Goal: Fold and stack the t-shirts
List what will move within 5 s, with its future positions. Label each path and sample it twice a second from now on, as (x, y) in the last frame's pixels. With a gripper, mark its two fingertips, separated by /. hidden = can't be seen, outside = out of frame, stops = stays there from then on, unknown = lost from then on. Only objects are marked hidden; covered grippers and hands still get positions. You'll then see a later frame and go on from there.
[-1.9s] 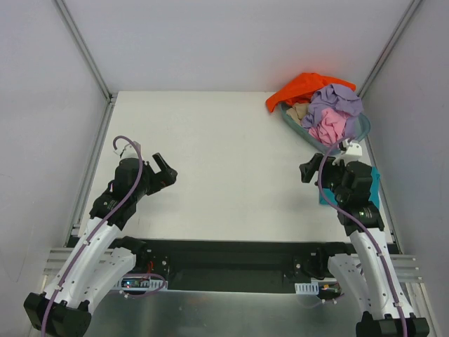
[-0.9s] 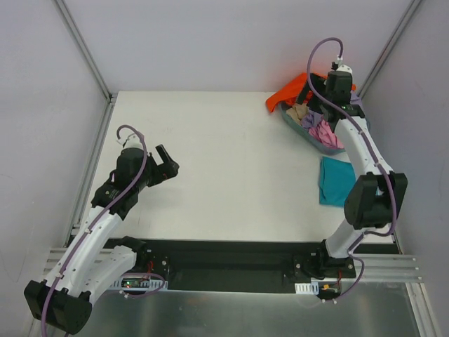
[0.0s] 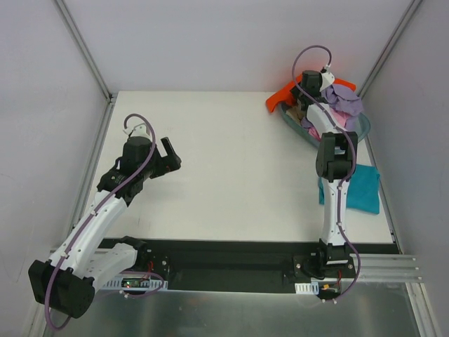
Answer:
orange t-shirt: (306, 89) (307, 84) (305, 60) (253, 76) (229, 152) (235, 189) stops
robot's left gripper: (156, 167)/(179, 159) (156, 166)/(179, 159) (153, 163)/(177, 155) (150, 167)/(173, 160) (146, 175)/(168, 165) (159, 193)/(179, 182) (181, 217)/(198, 206) (183, 222)/(200, 212) (187, 212)/(193, 208) (190, 206)/(191, 206) (178, 186)/(178, 186)
robot's right gripper: (296, 88)/(301, 93) (300, 75)/(300, 75) (300, 19)/(300, 19) (254, 7)/(254, 7) (248, 63)/(248, 63) (267, 153)/(283, 159) (280, 150)/(302, 154) (281, 154)/(304, 157) (282, 154)/(304, 157) (280, 156)/(302, 157) (250, 154)/(270, 148)

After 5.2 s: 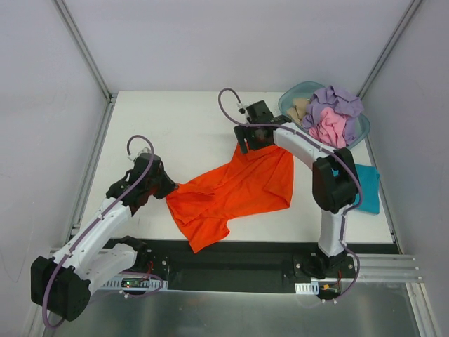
orange t-shirt: (234, 190) (233, 189) (230, 184) (225, 174) (217, 149) (214, 166) (217, 190) (222, 183) (222, 177) (222, 180) (222, 184)
robot's left gripper: (177, 186)/(177, 185) (177, 186)/(177, 186) (175, 185)/(176, 185) (159, 145)/(160, 145) (82, 102)/(82, 101) outside (149, 78)/(150, 78) (176, 114)/(176, 114) (178, 121)/(178, 121) (174, 141)/(174, 141) (171, 154)/(171, 153)
robot's right gripper: (243, 152)/(259, 147) (247, 158)/(257, 154) (255, 151)/(255, 151) (290, 107)/(290, 107) (349, 82)/(349, 82) (401, 110)/(401, 110) (316, 101)/(316, 101) (285, 129)/(285, 129) (285, 126)/(285, 126) (291, 129)/(291, 129) (294, 133)/(294, 133)

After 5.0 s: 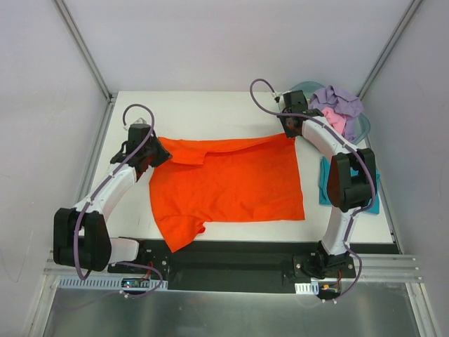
robot's left gripper: (171, 155)/(171, 155) (175, 171)/(175, 171) (165, 185)/(181, 173) (168, 171)/(187, 158) (171, 188)/(188, 176) (180, 183)/(183, 181) (180, 173)/(180, 173) (179, 178)/(180, 178) (180, 180)/(180, 180) (177, 192)/(181, 189) (169, 188)/(188, 174)
robot's right gripper: (294, 133)/(294, 133) (295, 139)/(295, 139) (292, 155)/(310, 147) (279, 146)/(302, 145) (286, 153)/(302, 166) (287, 152)/(294, 160) (293, 141)/(293, 141) (292, 159)/(295, 160) (285, 153)/(307, 158) (276, 150)/(299, 153) (272, 148)/(294, 150)

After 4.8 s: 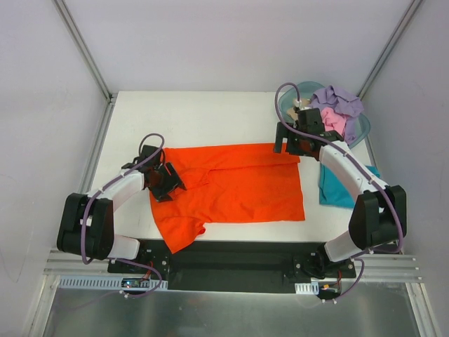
orange t-shirt: (223, 188) (223, 188) (223, 188) (223, 188) (223, 188) (223, 188) (223, 188) (221, 183) (218, 168) stops
robot's left gripper: (173, 198)/(185, 188) (168, 172)/(187, 159) (168, 167)/(186, 153) (167, 167)/(184, 153) (168, 166)/(184, 153) (167, 166)/(184, 152) (167, 166)/(184, 152) (168, 159)/(184, 146) (164, 144)/(180, 131) (149, 147)/(167, 133) (146, 212)/(162, 193)
robot's right gripper: (275, 149)/(297, 152) (257, 154)/(278, 153) (203, 177)/(213, 176) (204, 179)/(211, 178) (206, 183)/(207, 182) (212, 184)/(214, 183) (223, 164)/(244, 162) (259, 155)/(279, 158) (258, 139)/(277, 142) (273, 130)/(296, 130) (300, 155)/(323, 165)

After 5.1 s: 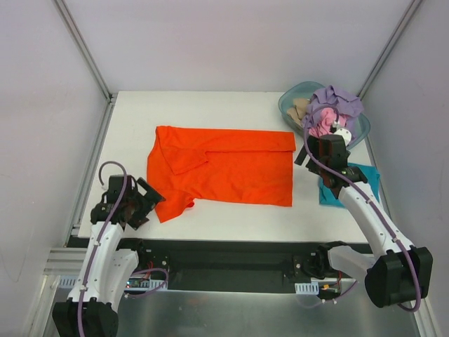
orange t-shirt: (217, 168) (217, 168) (217, 168) (217, 168) (217, 168) (218, 170) (220, 176) (222, 174) (224, 166) (224, 163) (224, 161)
robot's left gripper: (148, 218)/(164, 199) (158, 222)/(164, 212) (163, 212)/(164, 211) (166, 208)/(166, 208) (166, 206)/(166, 205) (164, 209)/(164, 208) (161, 218)/(162, 218) (164, 199)/(164, 199) (163, 171)/(163, 170) (165, 155)/(165, 155) (168, 148)/(169, 147)
robot's right gripper: (300, 156)/(323, 166) (300, 159)/(322, 169) (299, 162)/(322, 171) (282, 183)/(306, 187) (282, 204)/(294, 207) (289, 204)/(292, 206) (293, 216)/(294, 216) (292, 201)/(292, 201) (295, 180)/(295, 180) (297, 170)/(297, 170) (296, 164)/(297, 164)

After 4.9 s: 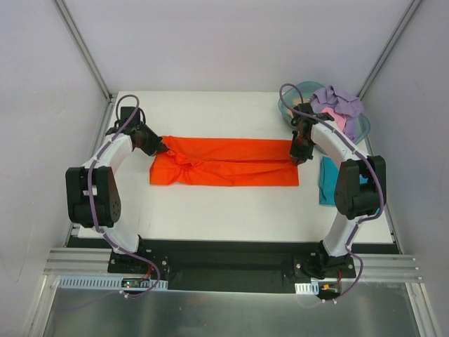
orange t-shirt: (224, 161) (225, 159) (225, 159) (225, 159) (225, 159) (225, 159) (228, 159) (234, 157) (231, 160) stops
robot's left gripper: (168, 148)/(168, 148) (163, 144)/(177, 128) (181, 161)/(200, 148) (185, 160)/(202, 147) (195, 133)/(212, 121) (193, 123)/(213, 114) (185, 157)/(205, 147) (192, 138)/(209, 126) (216, 115)/(228, 102) (225, 112)/(237, 101) (209, 150)/(226, 142)
robot's right gripper: (296, 164)/(296, 164) (288, 156)/(307, 160) (286, 164)/(310, 168) (292, 165)/(317, 168) (297, 163)/(322, 165) (271, 163)/(294, 163) (262, 157)/(282, 160) (261, 175)/(281, 178) (219, 210)/(235, 203) (238, 180)/(256, 177) (248, 183)/(268, 181)

